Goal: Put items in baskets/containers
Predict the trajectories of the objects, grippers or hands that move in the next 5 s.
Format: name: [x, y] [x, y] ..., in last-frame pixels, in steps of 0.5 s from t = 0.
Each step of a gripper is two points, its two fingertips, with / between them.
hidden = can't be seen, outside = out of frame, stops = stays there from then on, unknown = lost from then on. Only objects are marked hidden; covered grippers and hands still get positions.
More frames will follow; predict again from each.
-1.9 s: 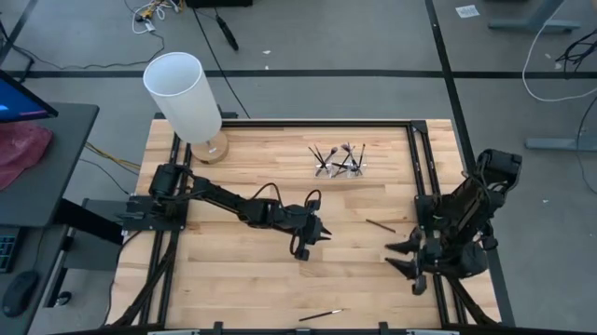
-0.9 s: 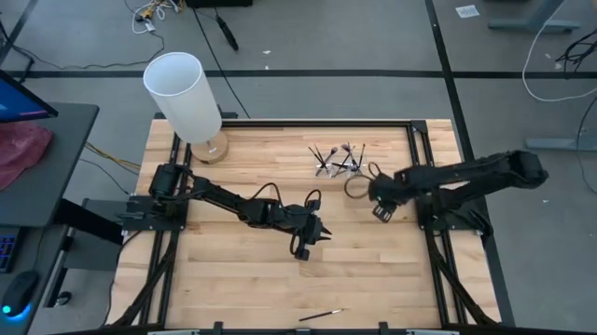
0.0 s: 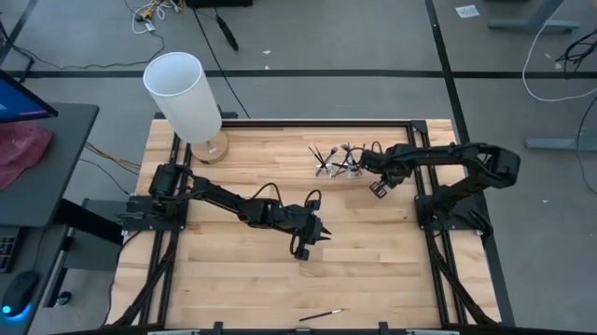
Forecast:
thin black makeup brush with silver ferrule: [323, 315] [323, 315] [323, 315] [323, 315] [323, 315] [323, 315] [323, 315] [322, 315] [322, 315] [320, 304] [318, 284]
robot's left gripper: [330, 235]/[329, 239] [330, 235]/[329, 239] [330, 236]/[329, 240] [330, 236]/[329, 240] [330, 236]/[329, 241] [316, 237]/[315, 242] [305, 258]/[303, 263] [308, 268]/[308, 272] [299, 289]/[299, 293] [305, 283]/[306, 286] [315, 269]/[316, 280]
robot's right gripper: [393, 180]/[393, 179] [386, 157]/[386, 157] [391, 154]/[391, 154] [391, 150]/[391, 150] [394, 156]/[394, 156] [388, 177]/[388, 177] [360, 255]/[360, 255] [354, 313]/[349, 302] [340, 321]/[337, 312] [334, 297]/[334, 296] [337, 262]/[337, 262]

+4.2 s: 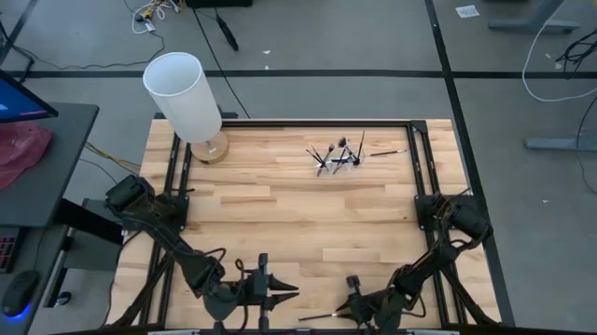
thin black makeup brush with silver ferrule: [322, 315] [319, 296] [317, 276] [315, 259] [311, 256] [321, 243] [330, 233] [333, 226] [350, 200] [351, 160] [346, 154]
robot's left gripper: [298, 289]/[298, 293] [311, 284]/[312, 288] [315, 254]/[317, 268] [314, 256]/[313, 262] [313, 259]/[313, 260] [329, 242]/[329, 243] [333, 233]/[333, 234] [334, 222]/[335, 224] [331, 212]/[333, 222] [324, 213]/[327, 226] [324, 213]/[327, 224]
robot's right gripper: [339, 312]/[338, 307] [332, 276]/[332, 276] [334, 263]/[334, 263] [331, 260]/[331, 260] [338, 255]/[338, 252] [350, 260]/[352, 249] [345, 236]/[347, 225] [335, 228]/[336, 223] [346, 207]/[346, 206] [353, 158]/[353, 158] [335, 153]/[335, 153]

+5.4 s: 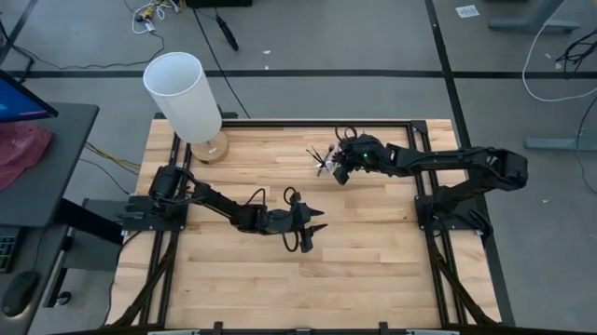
robot's left gripper: [324, 213]/[327, 224] [324, 213]/[327, 224] [324, 213]/[327, 224] [324, 213]/[327, 225] [324, 219]/[326, 230] [324, 222]/[326, 234] [324, 222]/[326, 234] [324, 222]/[326, 234] [324, 224]/[326, 236] [328, 215]/[329, 227] [320, 245]/[318, 258]
robot's right gripper: [333, 156]/[335, 154] [348, 153]/[356, 144] [386, 138]/[394, 133] [385, 149]/[394, 146] [381, 149]/[389, 148] [381, 149]/[389, 150] [383, 152]/[390, 152] [382, 150]/[389, 151] [377, 145]/[383, 148] [383, 149]/[390, 153] [383, 159]/[393, 163]

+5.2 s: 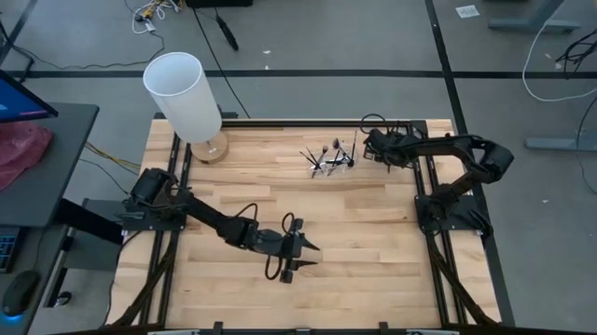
thin dark makeup brush: [389, 156] [389, 160] [387, 170] [369, 187] [349, 220] [335, 234] [334, 234] [331, 226] [325, 180] [319, 157] [318, 157]
robot's left gripper: [319, 250]/[317, 263] [319, 245]/[318, 258] [320, 237]/[319, 249] [322, 222]/[323, 235] [333, 220]/[332, 233] [334, 222]/[329, 241] [332, 232]/[330, 239] [334, 234]/[334, 235] [330, 166]/[330, 167] [328, 155]/[329, 156] [318, 149]/[322, 155]
robot's right gripper: [383, 161]/[391, 163] [388, 163]/[388, 163] [384, 164]/[384, 164] [367, 183]/[367, 183] [350, 219]/[350, 219] [334, 233]/[334, 233] [333, 234]/[333, 234] [334, 232]/[334, 230] [354, 221]/[359, 212] [352, 225]/[356, 216] [351, 226]/[356, 217]

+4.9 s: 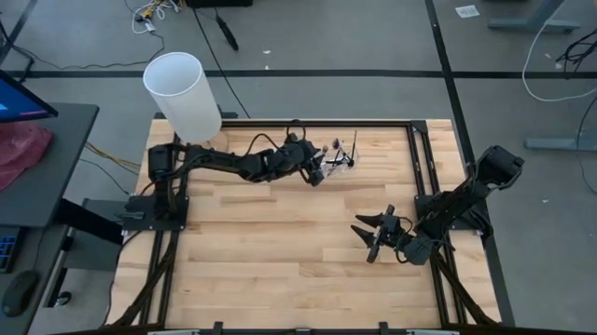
robot's left gripper: [321, 151]/[324, 155] [304, 153]/[310, 164] [315, 196]/[318, 203] [309, 165]/[310, 167] [303, 188]/[304, 189] [294, 203]/[295, 203] [261, 192]/[261, 192] [239, 183]/[239, 183] [230, 181]/[230, 181] [231, 182]/[231, 183] [232, 187]/[232, 187]
robot's right gripper: [351, 226]/[356, 217] [351, 228]/[355, 219] [341, 230]/[344, 225] [343, 241]/[344, 237] [345, 248]/[345, 244] [356, 217]/[356, 217] [369, 217]/[369, 217] [375, 223]/[375, 223] [379, 222]/[379, 222] [375, 203]/[375, 203] [373, 200]/[373, 200]

